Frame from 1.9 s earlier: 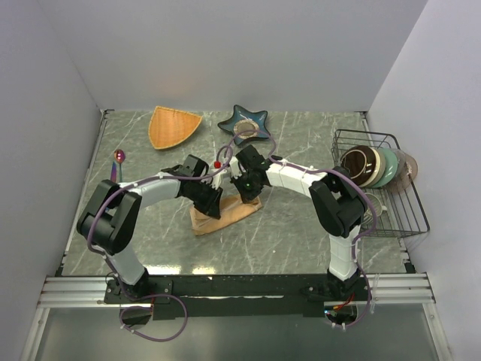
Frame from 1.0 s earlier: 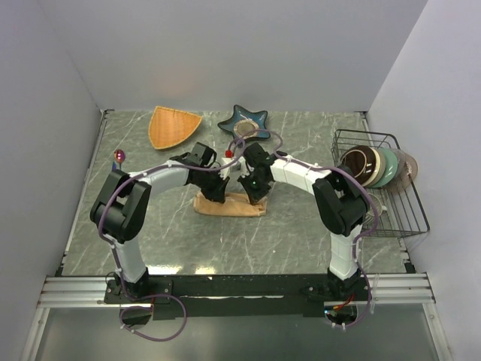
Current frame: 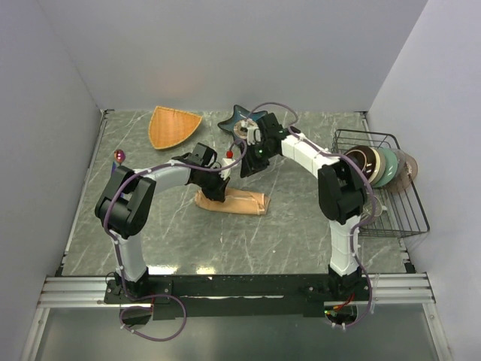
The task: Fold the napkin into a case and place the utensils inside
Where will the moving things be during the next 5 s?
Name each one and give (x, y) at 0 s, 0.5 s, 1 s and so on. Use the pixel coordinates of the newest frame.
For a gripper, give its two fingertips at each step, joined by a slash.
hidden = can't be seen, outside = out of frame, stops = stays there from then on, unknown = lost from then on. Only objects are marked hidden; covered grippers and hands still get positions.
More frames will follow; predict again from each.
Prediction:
peach cloth napkin: (232, 202) (232, 202) (232, 204) (230, 210) (229, 215) (229, 216) (229, 217) (230, 217) (233, 215) stops
robot's left gripper: (224, 201)/(224, 201) (224, 201)/(224, 201) (224, 202)/(224, 202) (221, 212)/(221, 212) (222, 215)/(222, 215) (222, 214)/(222, 214) (223, 213)/(223, 213) (225, 213)/(225, 213) (227, 210)/(227, 210) stops
robot's right gripper: (241, 177)/(246, 175) (230, 184)/(235, 183) (232, 194)/(234, 193) (230, 203)/(230, 203) (229, 208)/(229, 208) (230, 209)/(230, 209) (228, 211)/(228, 211) (230, 209)/(232, 208) (240, 198)/(245, 197) (260, 183)/(265, 182) (244, 208)/(246, 206)

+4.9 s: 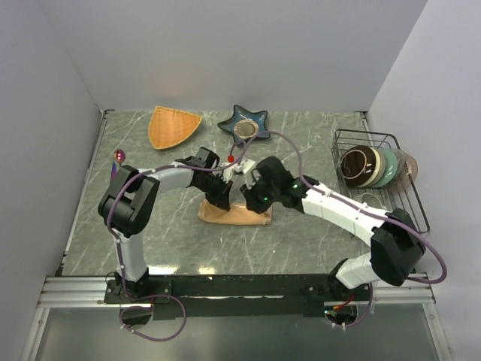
robot's left gripper: (229, 210)/(229, 210) (229, 210)/(229, 210) (229, 209)/(229, 209) (229, 209)/(229, 209) (228, 209)/(228, 209) (228, 209)/(228, 209) (219, 201)/(222, 202) (219, 208)/(220, 208) (218, 209)/(221, 207) (214, 192)/(218, 199) (223, 201)/(225, 207)
robot's right gripper: (248, 207)/(251, 204) (244, 211)/(245, 209) (250, 211)/(251, 209) (252, 213)/(253, 211) (261, 198)/(265, 195) (256, 214)/(260, 213) (255, 212)/(258, 212) stops

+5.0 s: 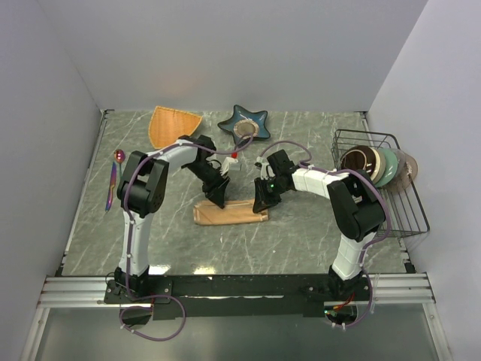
peach cloth napkin: (231, 213) (231, 213) (230, 213) (230, 211) (230, 210) (229, 210) (230, 209) (230, 208) (232, 206) (231, 202) (229, 196)
robot's left gripper: (223, 202)/(225, 208) (223, 208)/(223, 208) (223, 206)/(223, 206) (223, 205)/(223, 205) (223, 204)/(223, 204) (222, 204)/(222, 204) (224, 201)/(224, 201) (224, 200)/(224, 200) (225, 198)/(225, 198) (224, 189)/(223, 199) (183, 154)/(189, 163)
robot's right gripper: (254, 211)/(256, 211) (253, 210)/(256, 210) (255, 186)/(267, 182) (243, 198)/(252, 190) (237, 200)/(243, 194) (241, 197)/(246, 193) (240, 201)/(245, 198) (238, 203)/(243, 199) (240, 204)/(242, 202) (241, 200)/(241, 200) (238, 189)/(238, 189)

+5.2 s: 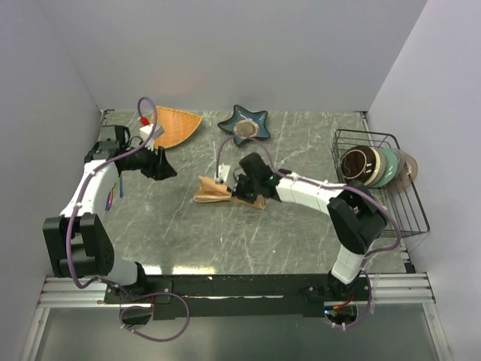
peach cloth napkin: (228, 193) (228, 202) (228, 205) (227, 207) (226, 210) (223, 208) (225, 207) (226, 208) stops
robot's left gripper: (169, 168)/(177, 173) (162, 177)/(171, 181) (163, 182)/(171, 186) (182, 191)/(185, 192) (198, 206)/(200, 206) (198, 202)/(201, 203) (191, 179)/(197, 182) (193, 192)/(198, 196) (211, 190)/(216, 195) (176, 141)/(190, 148) (125, 150)/(142, 148)
robot's right gripper: (238, 196)/(238, 196) (238, 208)/(238, 208) (233, 227)/(234, 207) (242, 205)/(245, 196) (255, 229)/(257, 223) (244, 236)/(246, 231) (242, 221)/(249, 207) (250, 236)/(256, 218) (238, 249)/(242, 229) (247, 207)/(259, 187) (260, 170)/(278, 155)

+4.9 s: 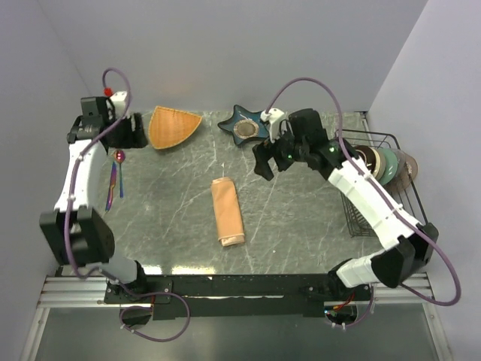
iridescent purple knife: (111, 187) (111, 187) (111, 187) (111, 187) (108, 186) (109, 186) (121, 180) (149, 160) (177, 141) (188, 134) (188, 134)
robot's left gripper: (130, 142)/(148, 142) (120, 174)/(130, 172) (105, 185)/(112, 183) (104, 192)/(112, 191) (105, 192)/(112, 191) (110, 190)/(110, 190) (121, 187)/(121, 187) (167, 168)/(167, 168) (187, 147)/(187, 147) (193, 143)/(193, 143) (193, 143)/(193, 143)
robot's right gripper: (256, 170)/(274, 154) (276, 178)/(295, 166) (278, 178)/(298, 166) (278, 178)/(298, 166) (278, 179)/(297, 166) (277, 179)/(296, 168) (273, 176)/(291, 164) (257, 153)/(276, 148) (221, 170)/(238, 163) (197, 165)/(215, 157) (192, 160)/(195, 158)

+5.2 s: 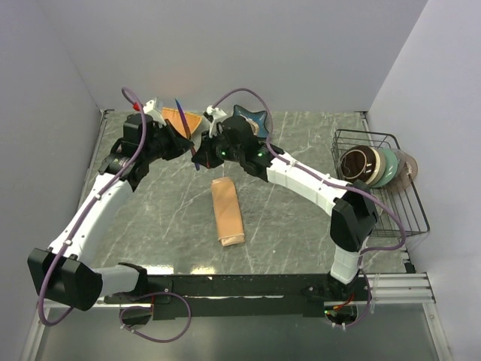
iridescent purple knife: (187, 135) (191, 145) (192, 148) (195, 152) (196, 155) (199, 163) (206, 174) (212, 181) (213, 187) (215, 193) (216, 194)
robot's left gripper: (192, 143)/(192, 143) (163, 122)/(176, 116) (175, 125)/(186, 120) (183, 132)/(190, 129) (185, 135)/(192, 132) (192, 138)/(193, 138) (203, 160)/(203, 159) (209, 162)/(210, 162) (210, 167)/(211, 167) (212, 179)/(212, 179) (214, 178)/(215, 178)
robot's right gripper: (193, 159)/(193, 159) (196, 170)/(196, 170) (198, 172)/(198, 172) (200, 174)/(200, 174) (203, 177)/(203, 177) (198, 182)/(211, 174) (239, 191)/(257, 180) (254, 194)/(273, 182) (256, 192)/(275, 181) (256, 192)/(275, 181) (257, 197)/(275, 186)

